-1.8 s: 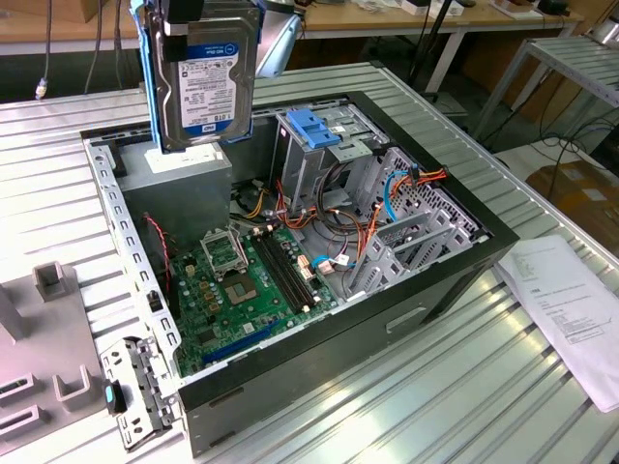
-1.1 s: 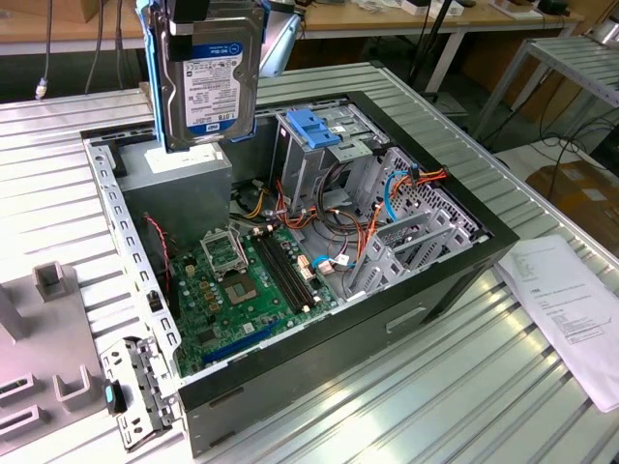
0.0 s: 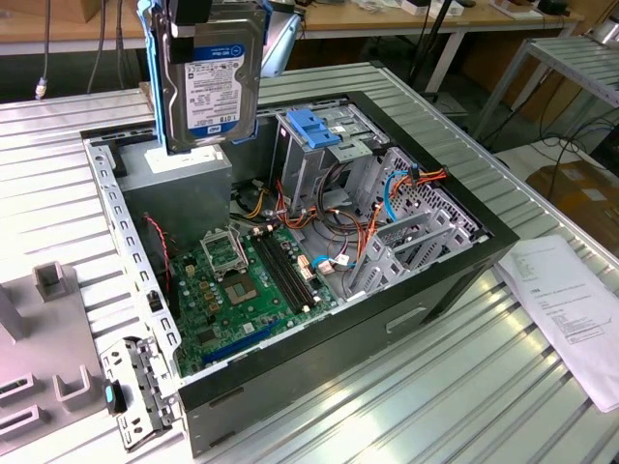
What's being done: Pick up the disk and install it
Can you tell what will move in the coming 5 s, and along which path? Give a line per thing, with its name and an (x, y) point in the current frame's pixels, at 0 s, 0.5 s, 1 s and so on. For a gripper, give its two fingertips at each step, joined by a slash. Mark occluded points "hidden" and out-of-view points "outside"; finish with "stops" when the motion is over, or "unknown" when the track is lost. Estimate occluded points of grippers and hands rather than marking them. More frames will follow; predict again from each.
hard drive in blue caddy: (208, 75) (209, 76) (209, 76) (210, 78) (212, 81) (214, 84) (217, 88) (220, 91) (227, 94) (241, 94) (261, 93)
gripper: (175, 49)/(185, 64) (175, 50)/(186, 65) (175, 50)/(186, 65) (175, 50)/(186, 65) (179, 55)/(190, 70) (181, 58)/(192, 74) (183, 61)/(194, 77) (185, 64)/(197, 80) (190, 68)/(202, 84) (209, 68)/(221, 84) (236, 66)/(249, 81)

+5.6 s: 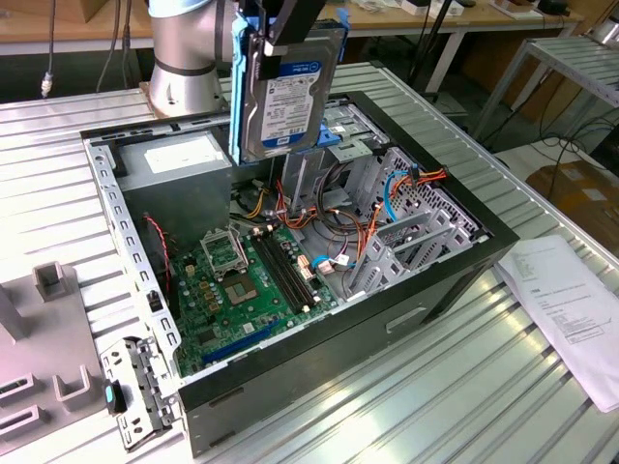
hard drive in blue caddy: (284, 92) (291, 93) (297, 97) (303, 103) (312, 114) (322, 124) (330, 131) (341, 140) (355, 143) (370, 145) (382, 152)
gripper: (258, 64)/(271, 79) (264, 65)/(277, 80) (269, 70)/(283, 85) (275, 76)/(289, 92) (284, 85)/(299, 102) (295, 96)/(310, 113) (304, 105)/(320, 123) (315, 114)/(332, 133) (332, 117)/(350, 135) (349, 117)/(367, 135) (360, 121)/(377, 139)

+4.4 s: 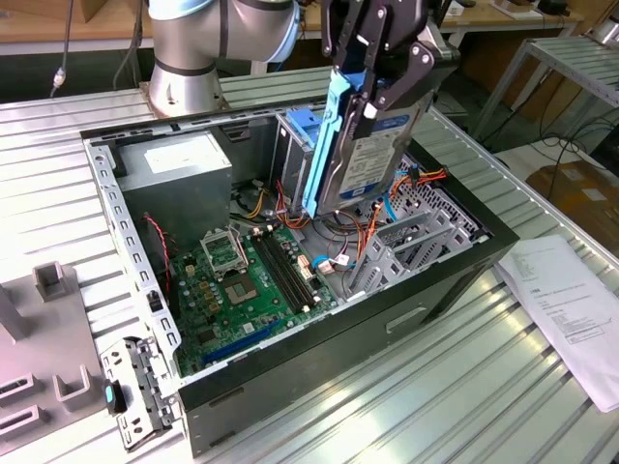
hard drive in blue caddy: (368, 144) (380, 151) (392, 157) (405, 160) (418, 163) (429, 165) (434, 168) (438, 171) (439, 173) stops
gripper: (347, 117)/(364, 135) (358, 119)/(375, 137) (370, 129)/(388, 147) (386, 133)/(405, 151) (404, 133)/(422, 151) (417, 135)/(436, 152) (428, 137)/(446, 155) (431, 143)/(450, 161) (431, 147)/(449, 164) stops

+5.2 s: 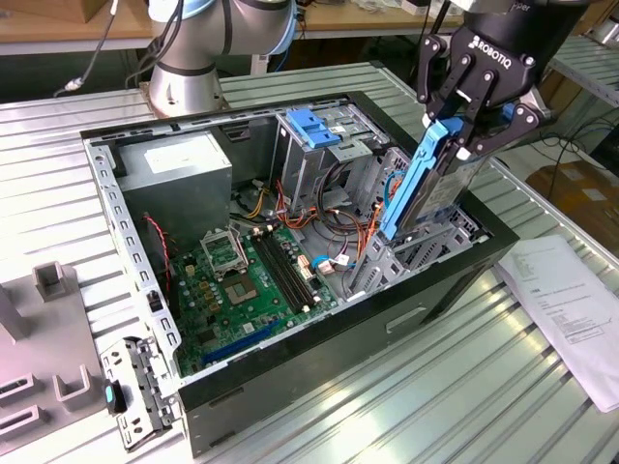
hard drive in blue caddy: (437, 179) (436, 181) (435, 183) (433, 185) (433, 186) (431, 188) (431, 189) (430, 190) (430, 192) stops
gripper: (429, 151)/(446, 168) (428, 153)/(445, 170) (427, 154)/(444, 172) (425, 156)/(443, 174) (424, 158)/(442, 175) (424, 160)/(441, 177) (423, 161)/(440, 178) (423, 162)/(440, 179) (422, 163)/(439, 180) stops

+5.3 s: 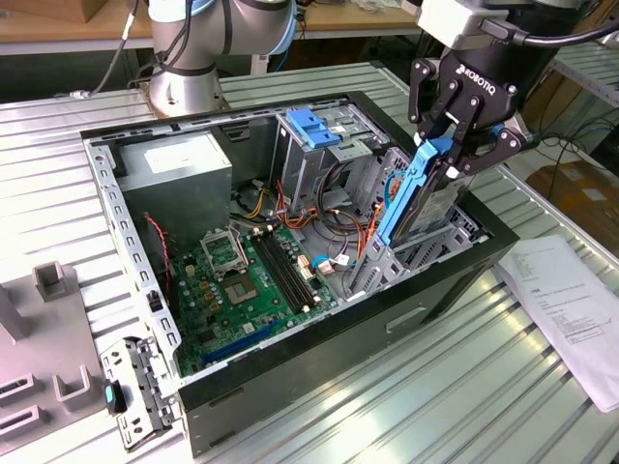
hard drive in blue caddy: (427, 196) (427, 198) (426, 201) (425, 203) (424, 205) (423, 206) (422, 208) (421, 209) (420, 211) (419, 213) (418, 216)
gripper: (420, 167)/(437, 184) (419, 170)/(436, 187) (418, 172)/(435, 189) (417, 175)/(433, 192) (416, 177)/(432, 194) (415, 179)/(431, 195) (414, 180)/(431, 197) (414, 182)/(430, 199) (413, 184)/(429, 201) (412, 186)/(427, 203) (411, 189)/(426, 206)

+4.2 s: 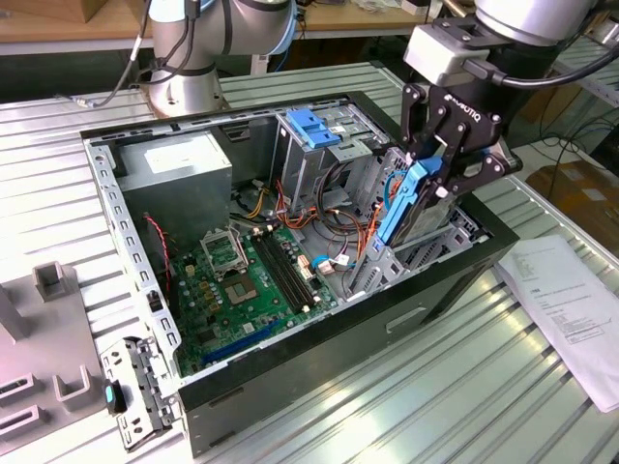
hard drive in blue caddy: (420, 212) (418, 214) (417, 217) (416, 220) (414, 222) (413, 225) (411, 228) (409, 231) (407, 234) (406, 235) (394, 259)
gripper: (412, 185)/(428, 202) (411, 188)/(427, 205) (410, 190)/(426, 207) (408, 194)/(424, 211) (407, 197)/(422, 214) (406, 199)/(421, 216) (405, 201)/(420, 218) (401, 209)/(416, 225) (399, 213)/(413, 229) stops

